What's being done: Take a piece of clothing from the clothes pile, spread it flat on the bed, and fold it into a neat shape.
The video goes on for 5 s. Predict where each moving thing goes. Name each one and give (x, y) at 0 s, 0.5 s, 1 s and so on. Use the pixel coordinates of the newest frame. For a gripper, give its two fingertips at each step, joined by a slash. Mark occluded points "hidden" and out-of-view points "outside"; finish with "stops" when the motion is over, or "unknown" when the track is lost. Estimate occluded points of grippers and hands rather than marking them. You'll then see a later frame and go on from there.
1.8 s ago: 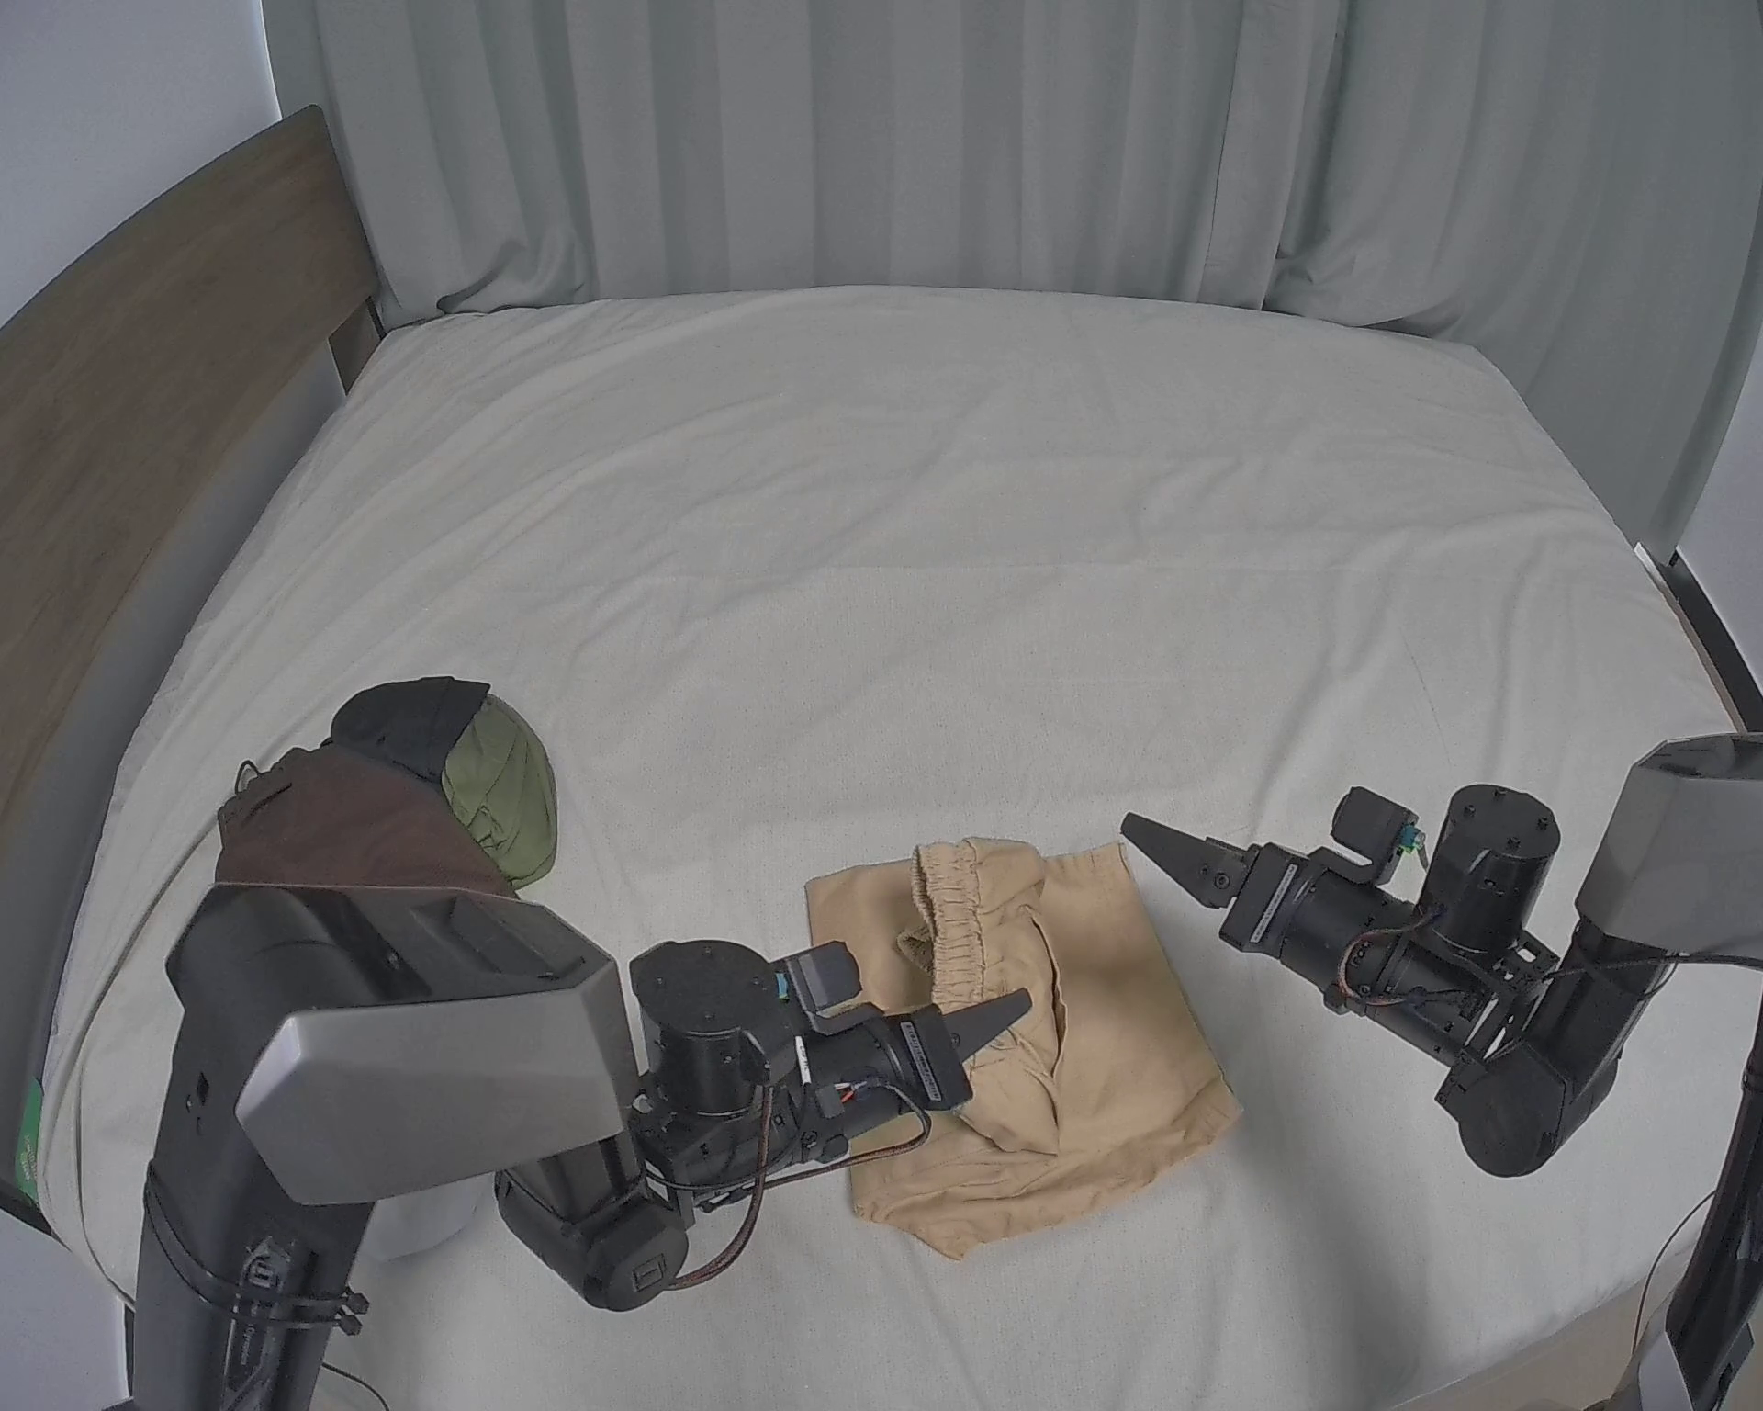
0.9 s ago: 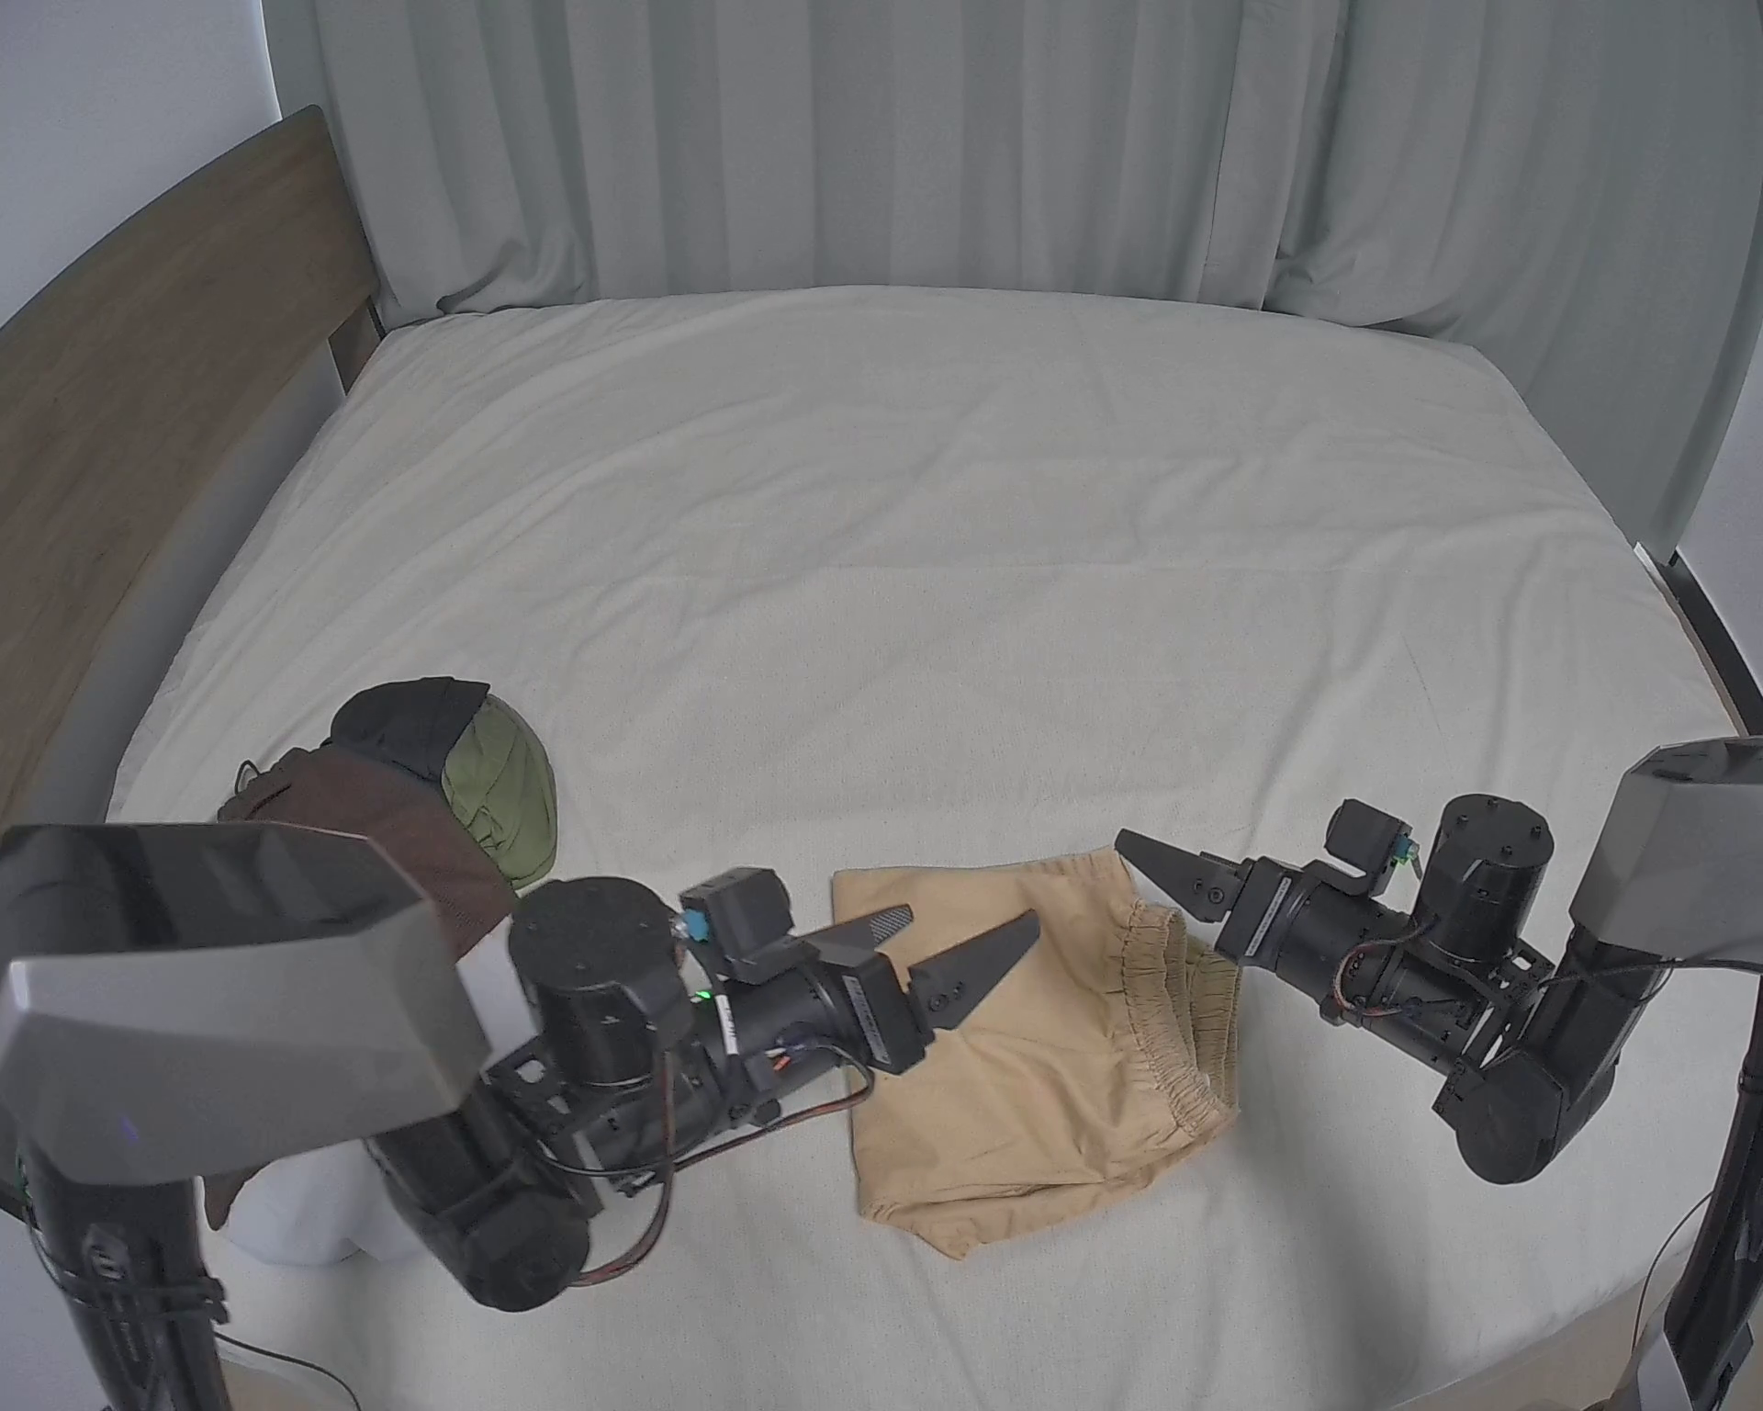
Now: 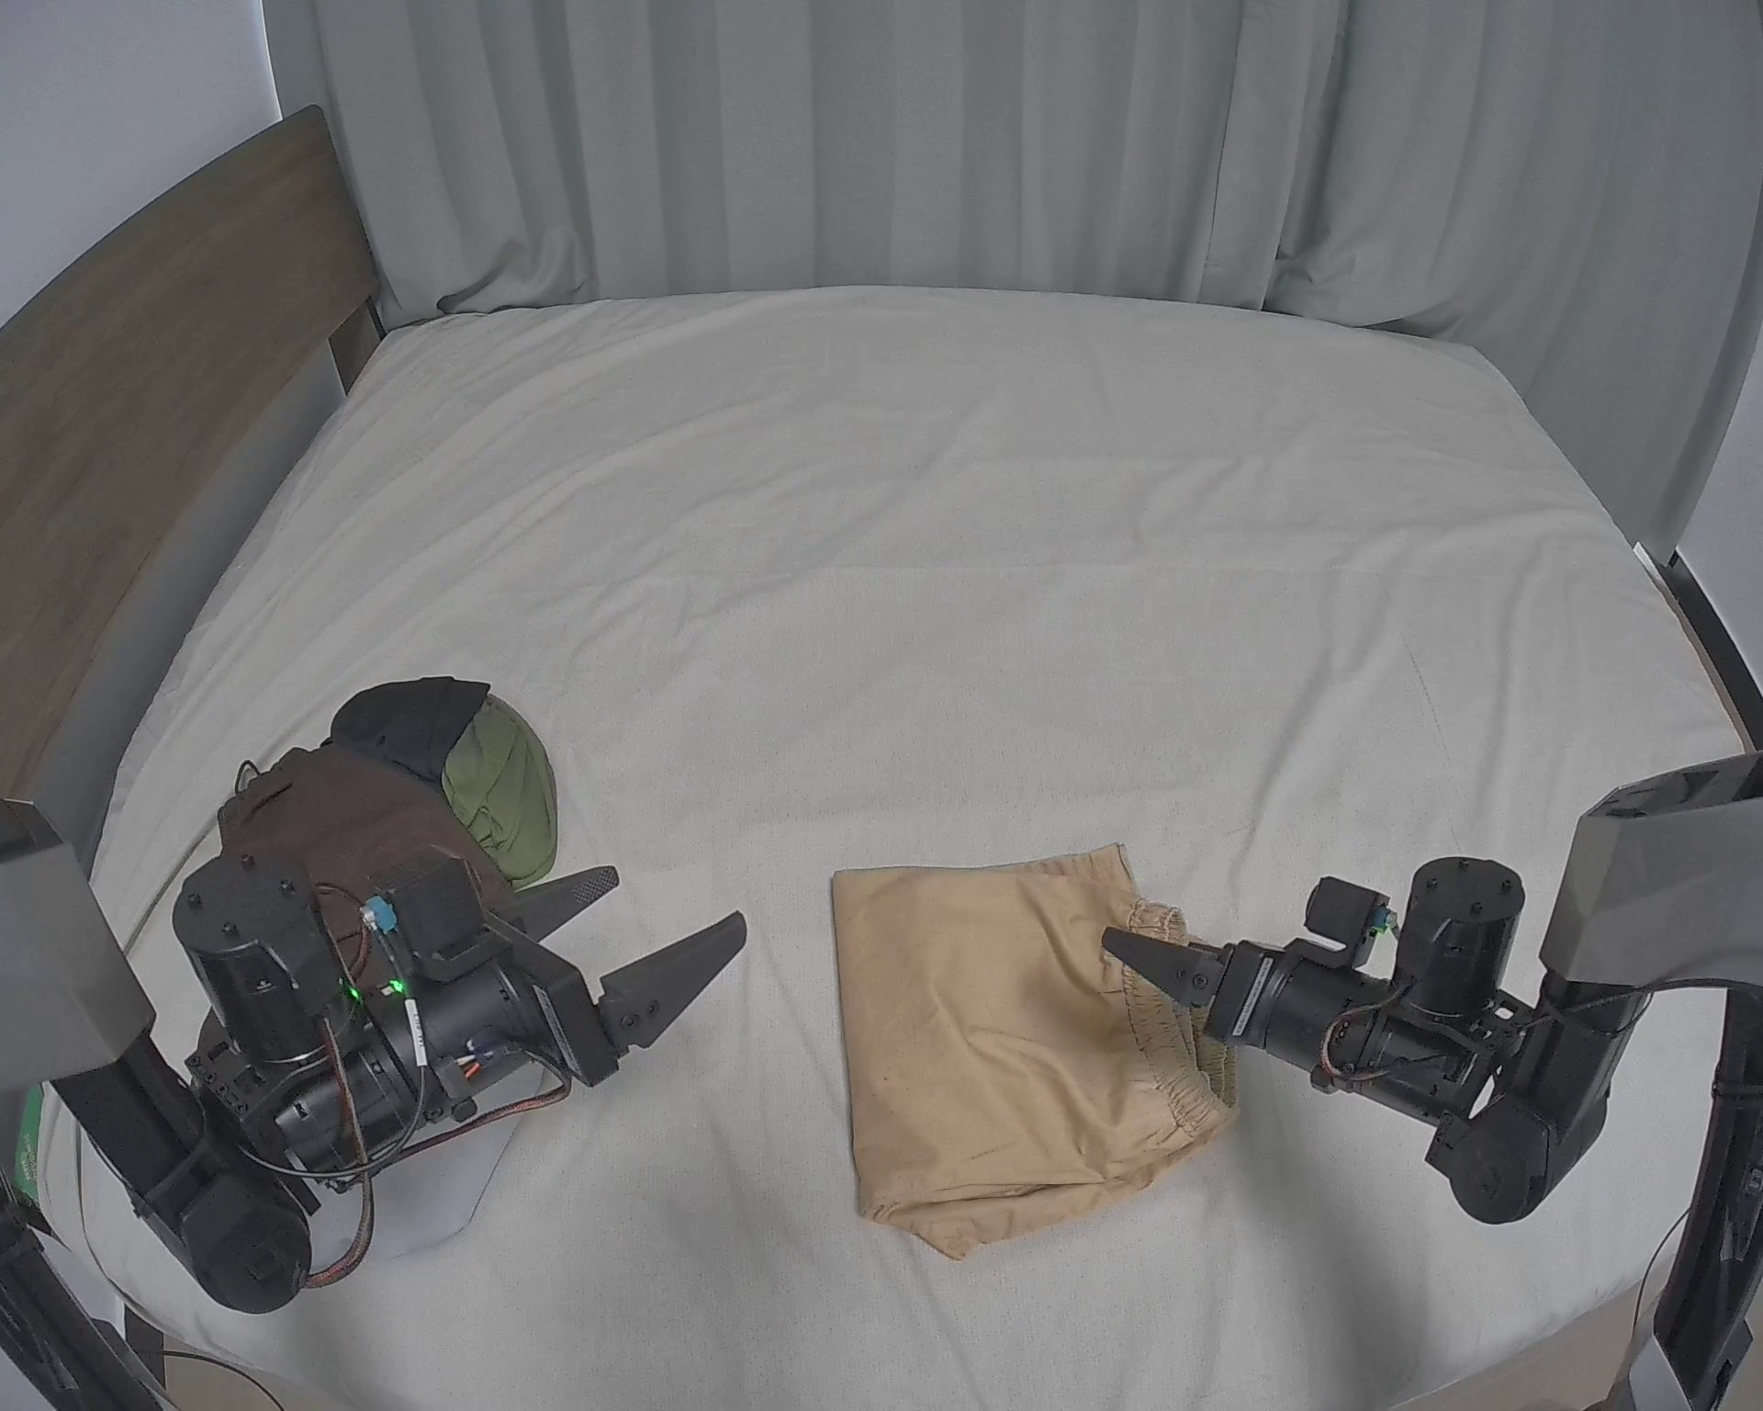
khaki shorts: (1025, 1044) (1025, 1044) (1025, 1044) (1025, 1044) (1025, 1044) (1025, 1044) (1025, 1044) (1025, 1044) (1023, 1042) (1013, 1031) (1002, 1008)
robot's left gripper: (614, 880)/(736, 929) (605, 892)/(723, 941) (602, 894)/(719, 943) (605, 900)/(722, 950) (605, 907)/(722, 956) (606, 912)/(723, 961) (606, 916)/(723, 966) (613, 927)/(728, 981) (612, 928)/(728, 987) (586, 910)/(707, 985) (543, 903)/(663, 981)
robot's right gripper: (1111, 930)/(1191, 944) (1084, 1021)/(1169, 1027) (1077, 1018)/(1162, 1025) (1091, 909)/(1175, 937) (1089, 922)/(1173, 947) (1159, 1035)/(1248, 1016) (1141, 1101)/(1226, 1094) (1113, 1111)/(1188, 1112) (1128, 1106)/(1144, 1105) (1109, 1048)/(1124, 1045) (1090, 993)/(1103, 988)

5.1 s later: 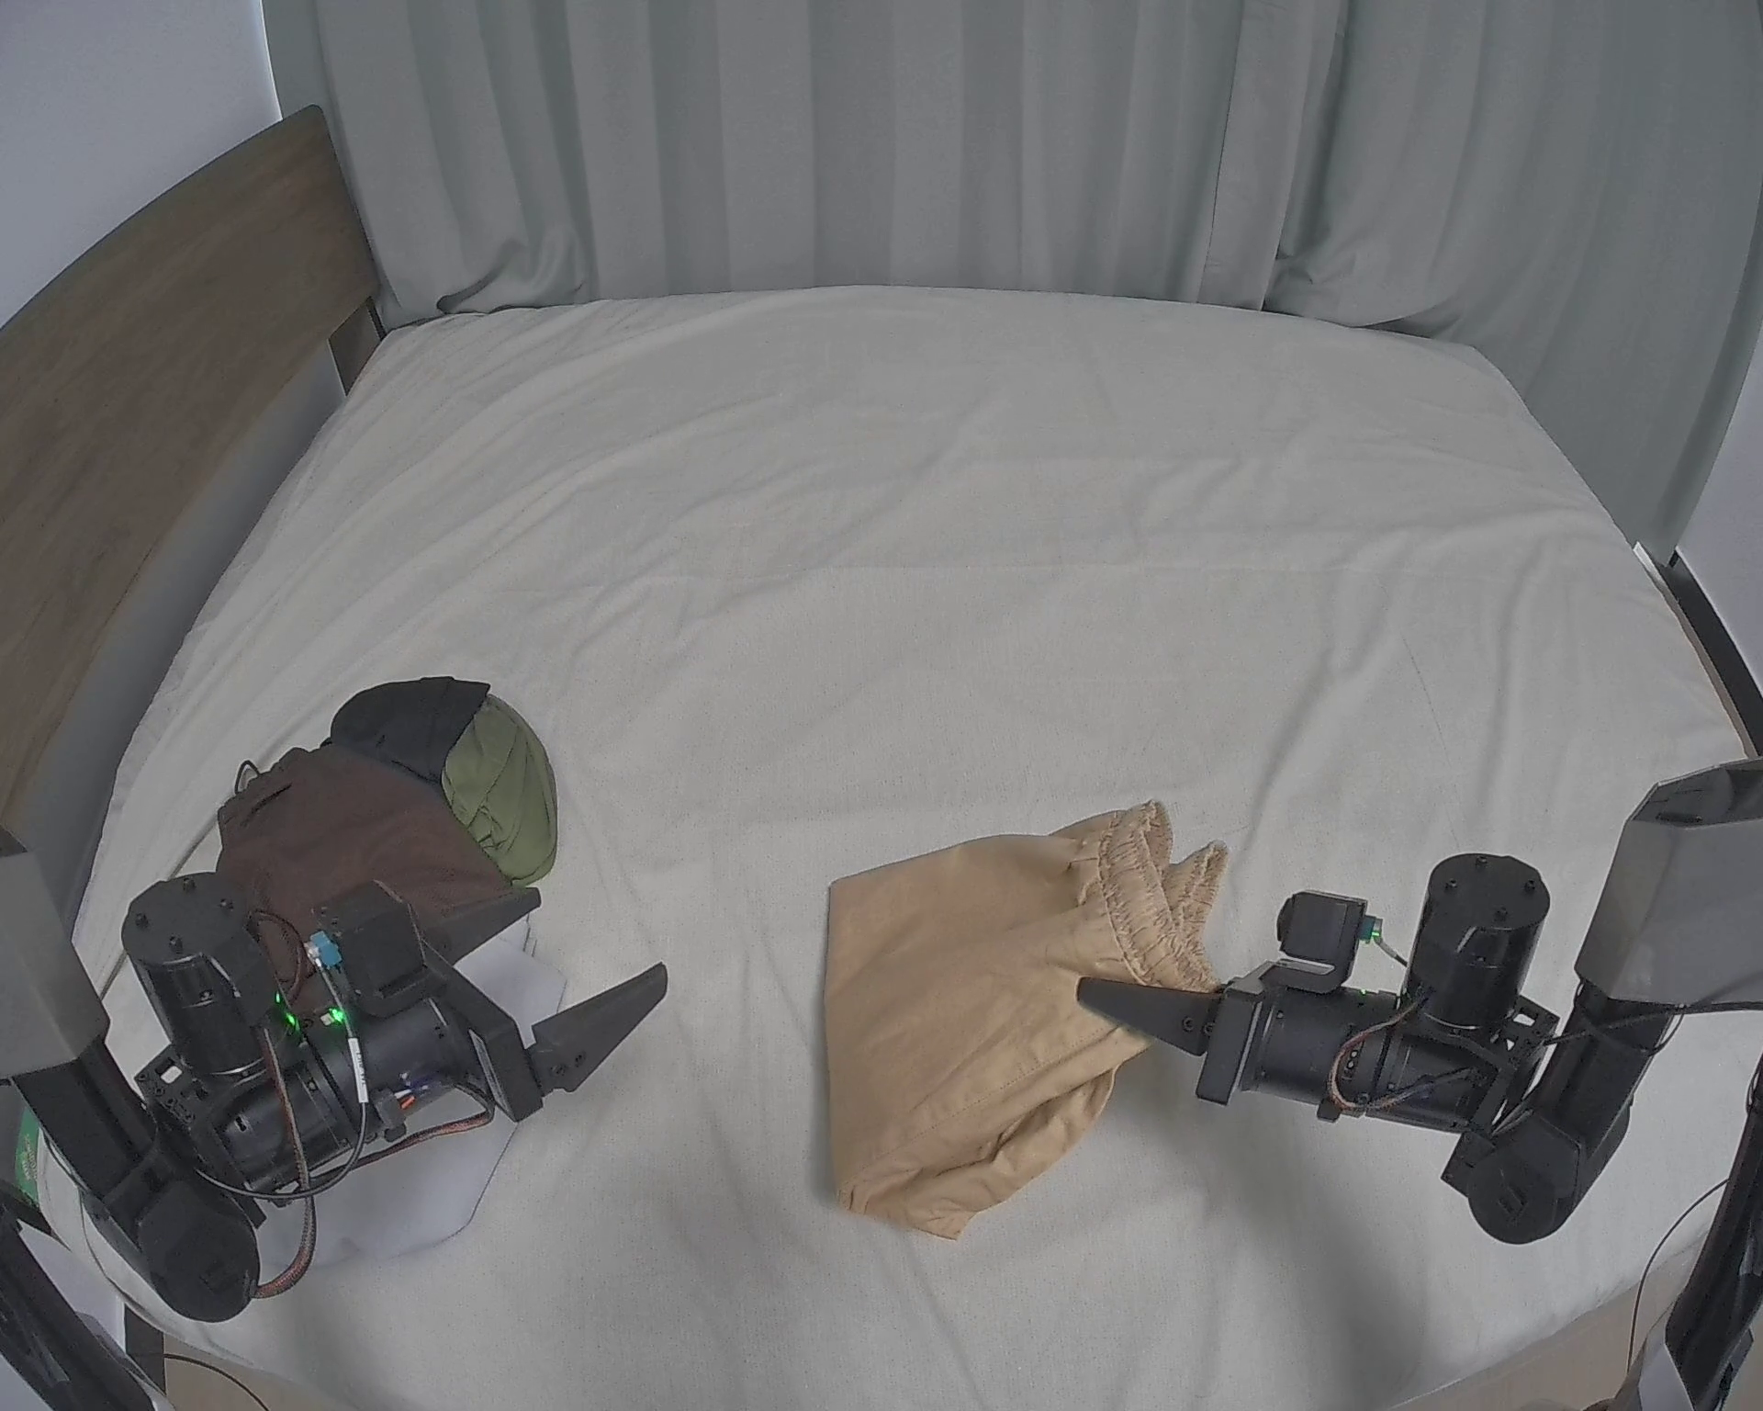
khaki shorts: (1000, 1003) (989, 955) (977, 891) (973, 812) (970, 733) (964, 703) (939, 617) (953, 708) (966, 765) (975, 789) (980, 797)
robot's left gripper: (539, 902)/(659, 979) (521, 898)/(641, 971) (497, 891)/(615, 959) (494, 899)/(612, 968) (498, 924)/(616, 995) (497, 932)/(615, 1004) (498, 934)/(615, 1005) (499, 934)/(617, 1006) (501, 934)/(618, 1006) stops
robot's right gripper: (1085, 981)/(1097, 977) (1082, 890)/(1093, 887) (1073, 808)/(1083, 808) (1060, 702)/(1071, 706) (1047, 639)/(1058, 645) (1022, 608)/(1034, 615) (1002, 523)/(1014, 531) (1026, 612)/(1038, 619) (1060, 754)/(1073, 759) (1062, 798)/(1075, 802) (1048, 824)/(1126, 844)

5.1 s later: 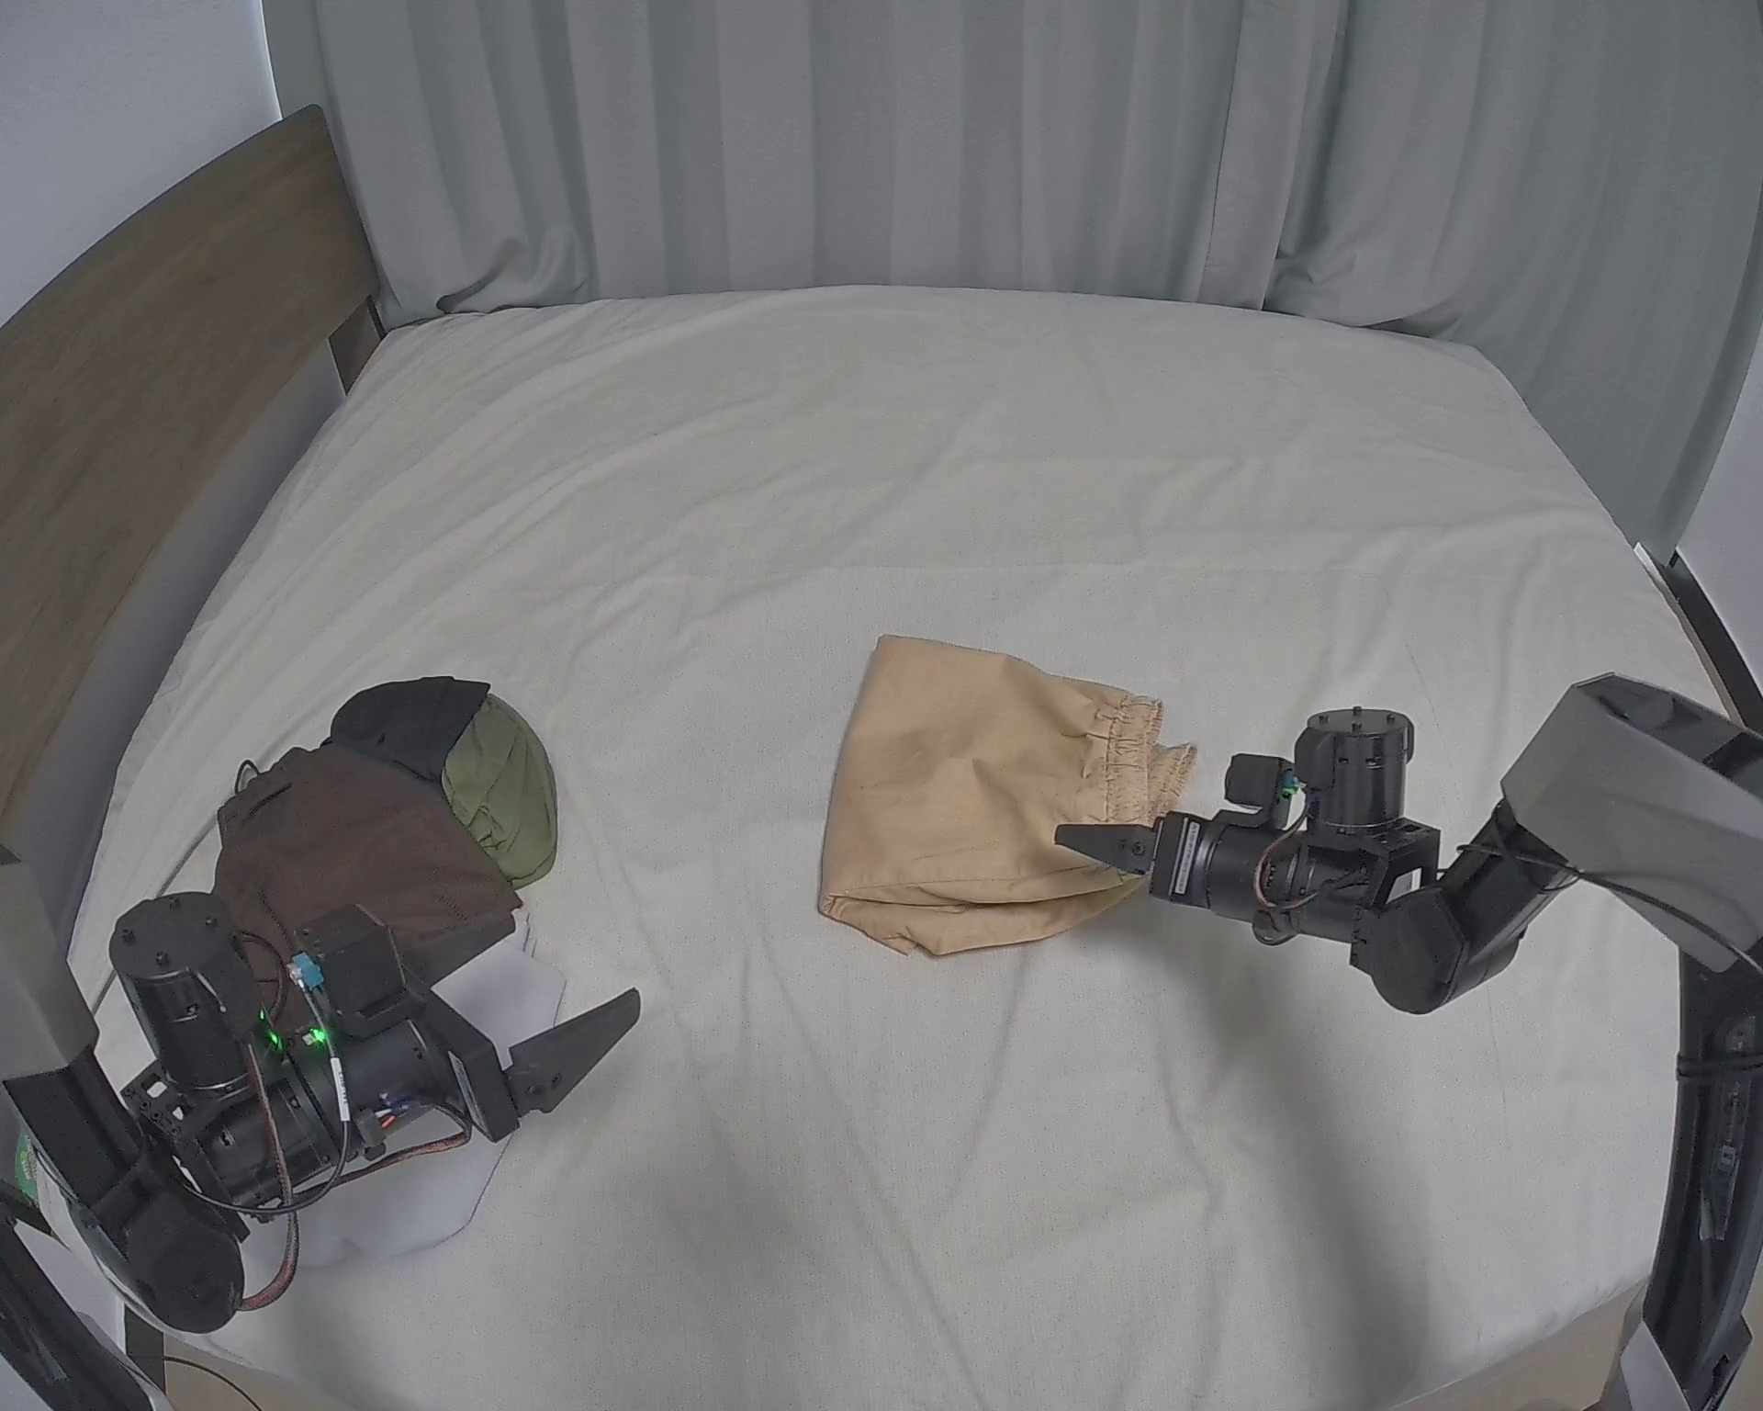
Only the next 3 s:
robot's left gripper: (514, 927)/(632, 1003) (517, 918)/(636, 995) (515, 918)/(635, 994) (514, 921)/(634, 998) (546, 902)/(672, 1008) (446, 866)/(573, 1033) (219, 880)/(324, 1040)
robot's right gripper: (1063, 827)/(1142, 845) (1103, 767)/(1183, 785) (1029, 810)/(1117, 821) (1023, 851)/(1110, 859) (1096, 712)/(1194, 708) (1438, 595)/(1508, 567) outside

